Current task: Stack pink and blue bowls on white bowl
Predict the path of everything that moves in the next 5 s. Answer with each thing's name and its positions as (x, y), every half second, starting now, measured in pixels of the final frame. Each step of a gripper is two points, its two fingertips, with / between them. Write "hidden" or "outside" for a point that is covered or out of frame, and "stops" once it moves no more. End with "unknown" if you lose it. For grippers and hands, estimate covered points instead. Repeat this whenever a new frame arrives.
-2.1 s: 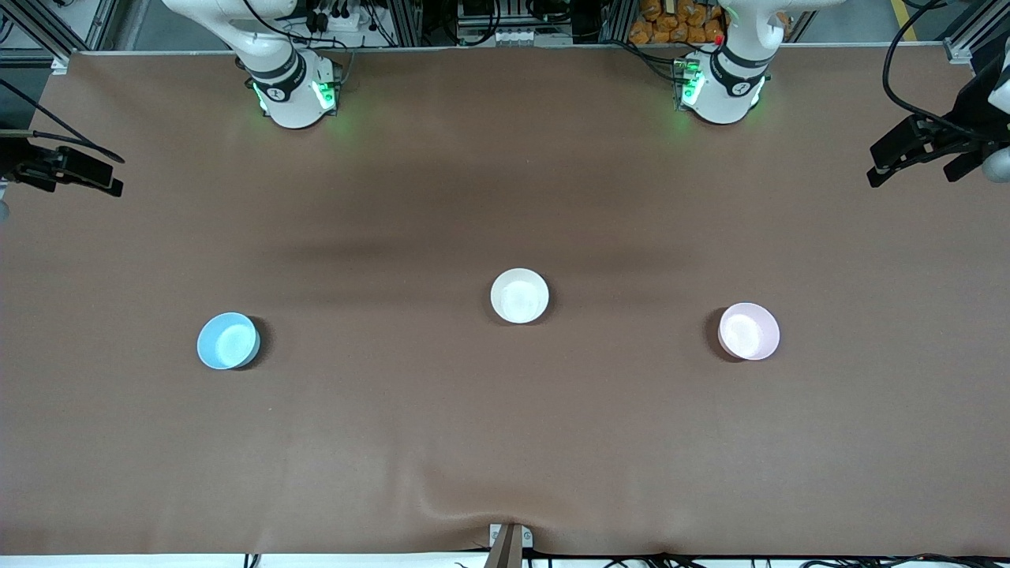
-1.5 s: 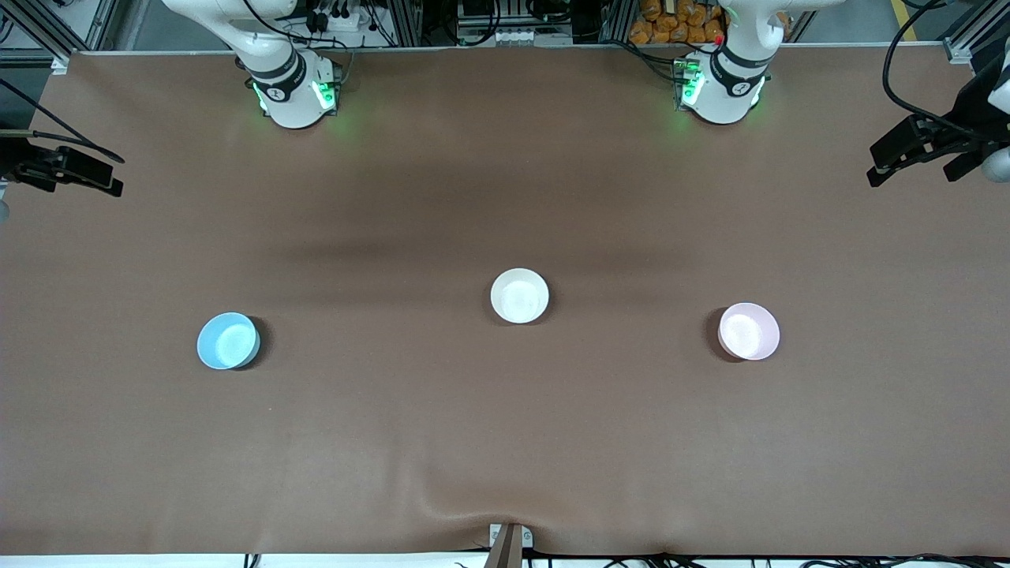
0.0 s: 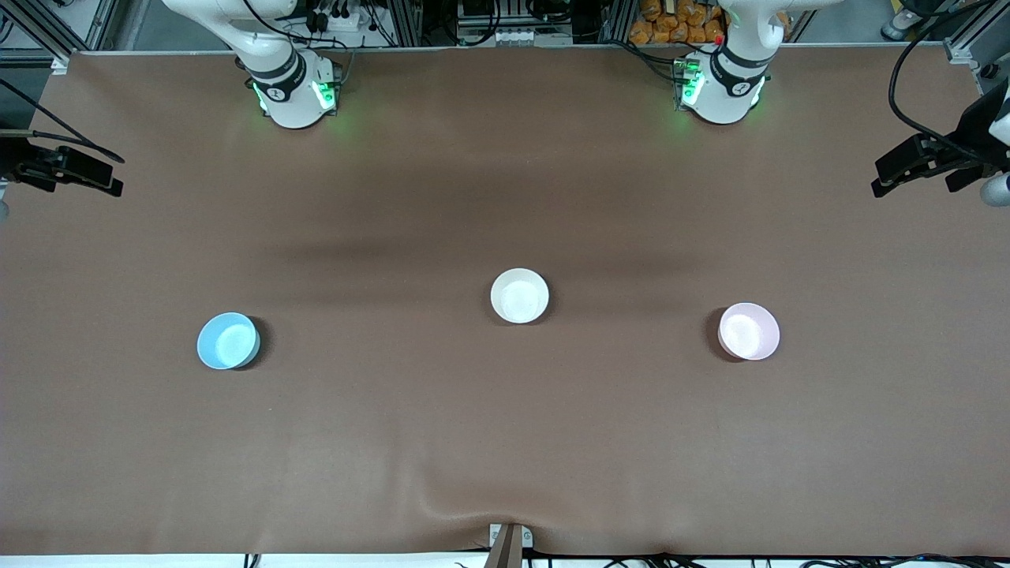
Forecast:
robot's left gripper: (877, 192)/(944, 186) (866, 215)/(930, 209) (847, 248)/(906, 242) (819, 294)/(870, 287) (795, 314)/(841, 307) (787, 324)/(831, 317) (775, 334)/(817, 327) (766, 336)/(808, 330) (759, 338)/(799, 332) (749, 338)/(788, 332) (753, 337)/(780, 333)

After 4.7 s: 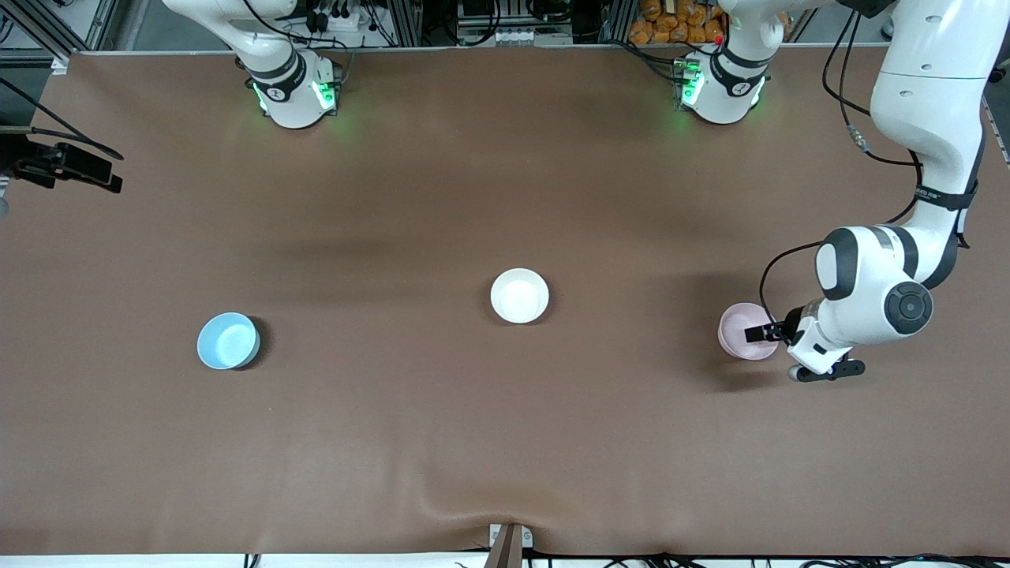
pink bowl: (748, 331) (747, 331) (743, 337) (700, 329) (654, 319) (618, 309) (582, 299) (562, 295) (547, 294) (531, 292) (521, 294)
robot's left gripper: (749, 337)/(788, 332) (757, 336)/(774, 334) (767, 337)/(769, 337) (727, 330)/(728, 330) (674, 319)/(675, 319) (636, 305)/(637, 305) (603, 296)/(604, 296) (581, 294)/(582, 294) (564, 287)/(565, 286) (554, 288)/(555, 288) (544, 292)/(545, 292)

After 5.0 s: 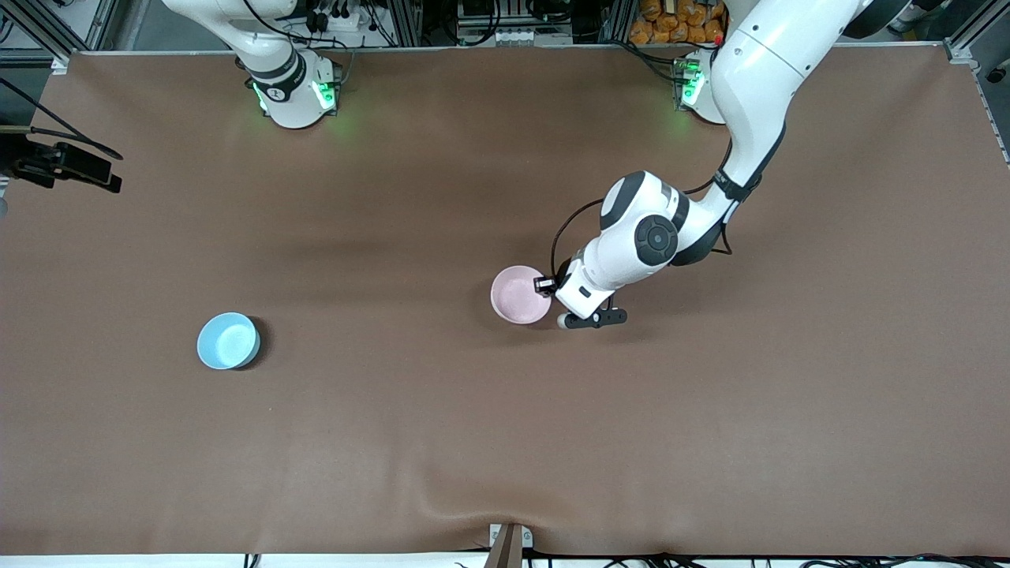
blue bowl: (229, 341) (229, 341) (229, 341) (229, 341) (229, 341) (229, 341) (229, 341) (228, 338) (228, 335) (227, 332) (271, 324)
robot's left gripper: (544, 292)/(545, 292) (544, 293)/(545, 293) (544, 292)/(545, 292) (534, 294)/(557, 290) (562, 298)/(604, 291) (677, 268)/(729, 258) (765, 217)/(825, 207) (812, 191)/(875, 180) (840, 182)/(904, 169) (853, 184)/(916, 170) (859, 185)/(922, 170)
robot's right gripper: (56, 182)/(117, 186) (56, 182)/(117, 186) (53, 187)/(115, 191) (88, 220)/(145, 224) (92, 260)/(142, 268) (109, 310)/(153, 318) (162, 320)/(202, 326) (188, 322)/(219, 328) (215, 326)/(217, 327) (206, 327)/(207, 328) (223, 319)/(224, 320)

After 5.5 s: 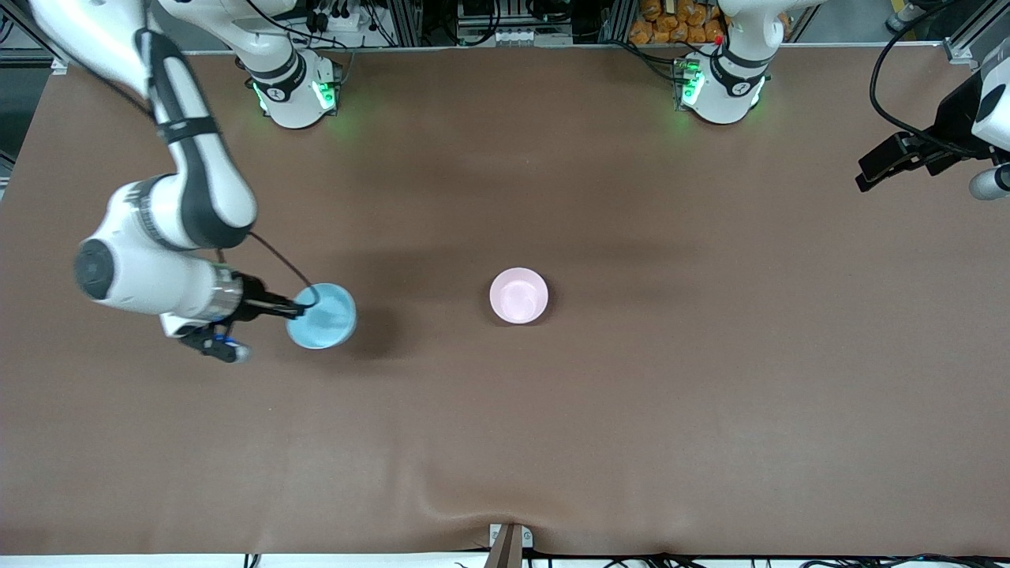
blue bowl: (322, 316) (381, 308) (429, 302) (477, 297) (518, 291) stops
robot's left gripper: (862, 186)/(925, 171) (861, 187)/(924, 171) (862, 188)/(925, 173) (862, 190)/(925, 174) (863, 190)/(925, 175) (866, 196)/(929, 181) (856, 205)/(920, 195) stops
robot's right gripper: (298, 309)/(299, 310) (361, 297)/(362, 298) (436, 288)/(437, 289) (486, 289)/(487, 290) (499, 276)/(500, 277) (500, 276)/(502, 277) (474, 281)/(501, 297) (395, 299)/(434, 317) (320, 319)/(361, 333) (232, 303)/(276, 308) (156, 261)/(203, 260)

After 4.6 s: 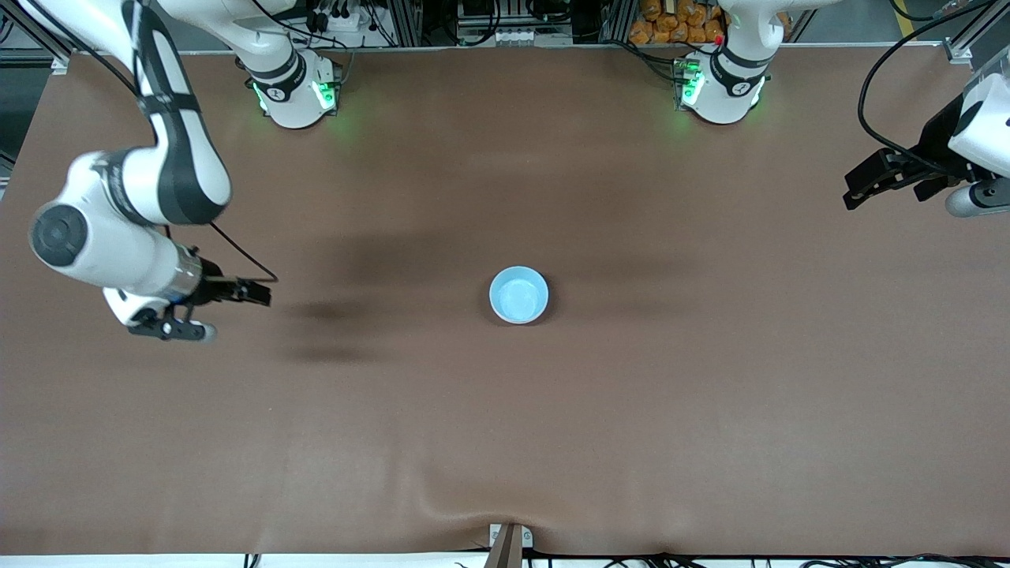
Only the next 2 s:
robot's right gripper: (220, 296)/(265, 299) (142, 254)/(190, 253) (56, 198)/(116, 198) (24, 181)/(87, 185) (26, 182)/(89, 187)

